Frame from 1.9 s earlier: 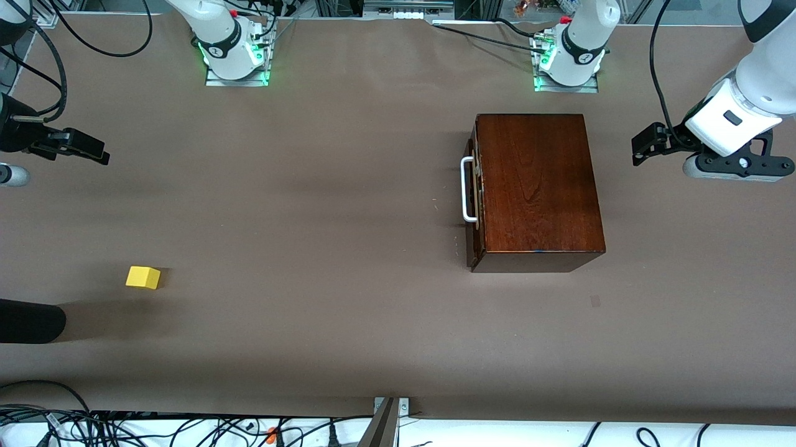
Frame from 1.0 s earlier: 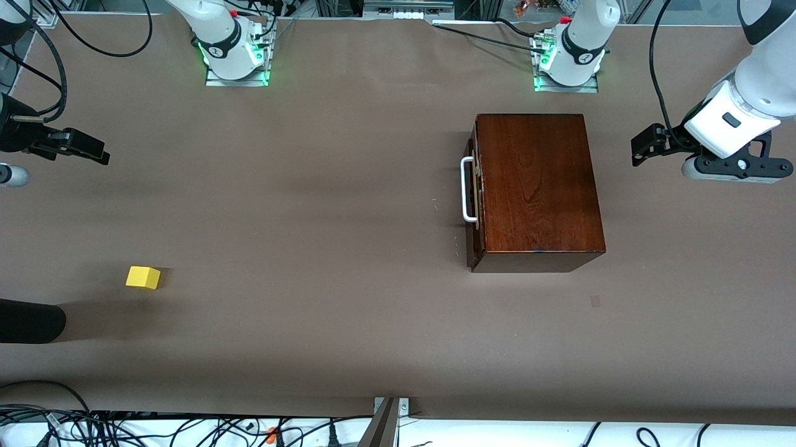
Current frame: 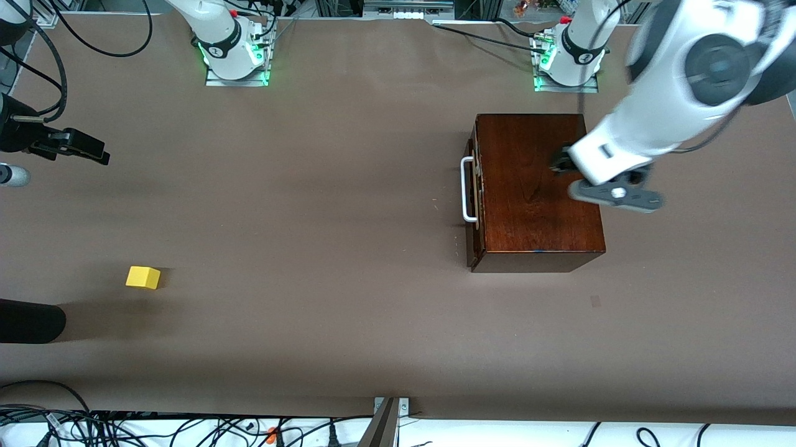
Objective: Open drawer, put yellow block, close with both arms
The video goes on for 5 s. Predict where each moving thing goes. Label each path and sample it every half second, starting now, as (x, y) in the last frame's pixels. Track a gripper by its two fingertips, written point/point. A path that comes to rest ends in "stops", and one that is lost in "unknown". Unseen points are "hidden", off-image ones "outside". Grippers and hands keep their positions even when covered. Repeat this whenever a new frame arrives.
wooden drawer with white handle: (525, 192) (525, 192) (525, 192) (525, 192) (525, 192) (525, 192) (524, 192) (514, 192) (497, 192) (485, 192) (485, 192)
robot's left gripper: (557, 172)/(603, 181) (463, 165)/(505, 168) (438, 174)/(477, 176) (433, 180)/(468, 181) (432, 189)/(467, 189) (432, 191)/(466, 191) (429, 194)/(463, 193) (421, 195)/(455, 193) (400, 188)/(434, 188) (389, 189)/(424, 190) (388, 190)/(423, 191)

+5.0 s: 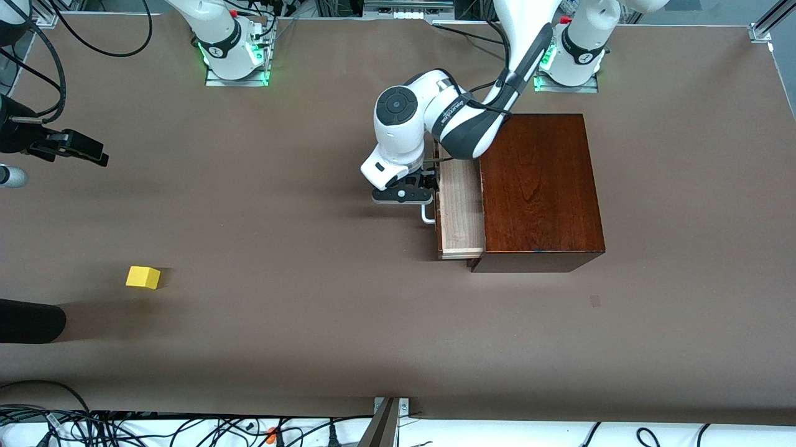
yellow block: (143, 277) (143, 277) (143, 277) (143, 277) (143, 277) (142, 277) (137, 270) (135, 223) (178, 181) (308, 158) (388, 152)
robot's left gripper: (388, 190)/(423, 191) (387, 190)/(422, 191) (383, 189)/(418, 190) (379, 188)/(414, 189) (387, 178)/(425, 178) (462, 194)/(509, 195) (578, 194)/(629, 200) (647, 178)/(699, 183) (642, 173)/(691, 180) (651, 167)/(700, 173) (651, 165)/(700, 171)
robot's right gripper: (56, 157)/(104, 162) (19, 176)/(69, 179) (20, 233)/(69, 235) (77, 277)/(118, 279) (107, 285)/(144, 286) (128, 279)/(159, 280) (121, 276)/(142, 277) (71, 220)/(97, 221) (168, 182)/(193, 192) (303, 150)/(319, 169) (402, 137)/(409, 158)

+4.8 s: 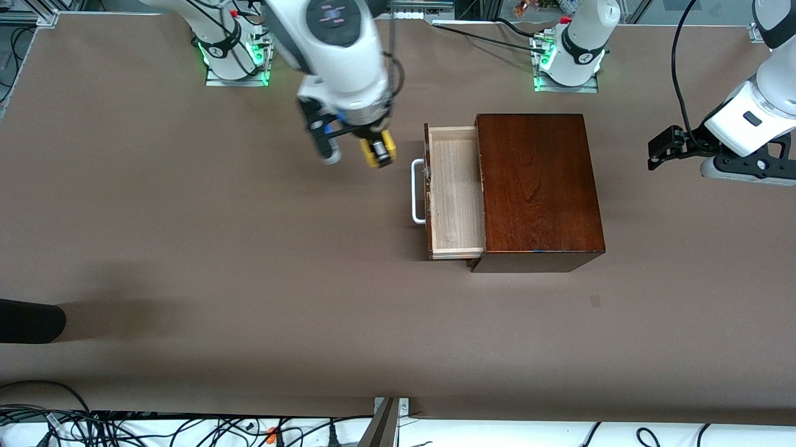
yellow block: (379, 149) (405, 158) (431, 168) (451, 175) (451, 174) (451, 174) (451, 174) (451, 174) (451, 174) (453, 174) (476, 174)
wooden drawer with white handle: (475, 192) (475, 192) (475, 192) (475, 192) (475, 192) (475, 192) (475, 192) (475, 192) (475, 192) (476, 192) (503, 192)
robot's left gripper: (651, 166)/(701, 171) (649, 162)/(699, 168) (650, 162)/(699, 168) (650, 161)/(699, 167) (648, 158)/(697, 164) (621, 145)/(667, 166) (514, 135)/(539, 170) (407, 147)/(414, 182) (390, 161)/(388, 193) (410, 156)/(407, 188) (439, 160)/(437, 194)
robot's right gripper: (375, 140)/(384, 161) (440, 141)/(444, 162) (449, 163)/(452, 183) (449, 164)/(451, 188) (445, 143)/(449, 179) (325, 145)/(349, 182) (188, 160)/(226, 185) (86, 159)/(131, 169) (58, 162)/(107, 164) stops

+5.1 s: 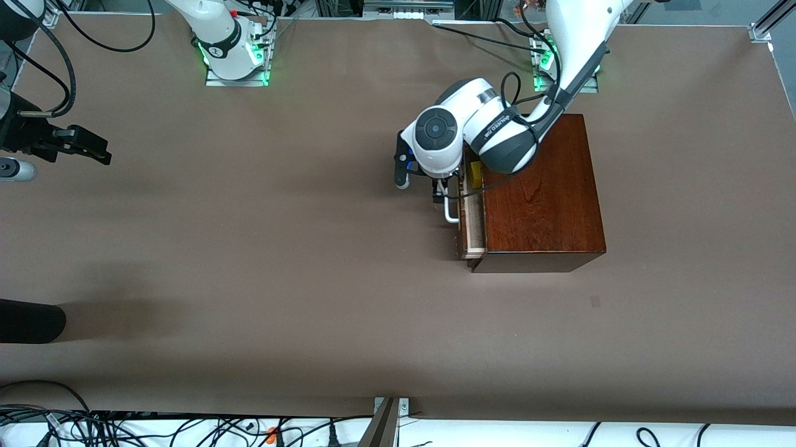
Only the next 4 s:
wooden drawer with white handle: (509, 192) (521, 192) stops
robot's left gripper: (443, 160)/(441, 194) (460, 164)/(460, 199) (447, 160)/(456, 196) (491, 135)/(526, 164) (576, 153)/(629, 154) (669, 147)/(723, 146) (679, 144)/(731, 149) (677, 148)/(729, 153) (675, 151)/(727, 157)

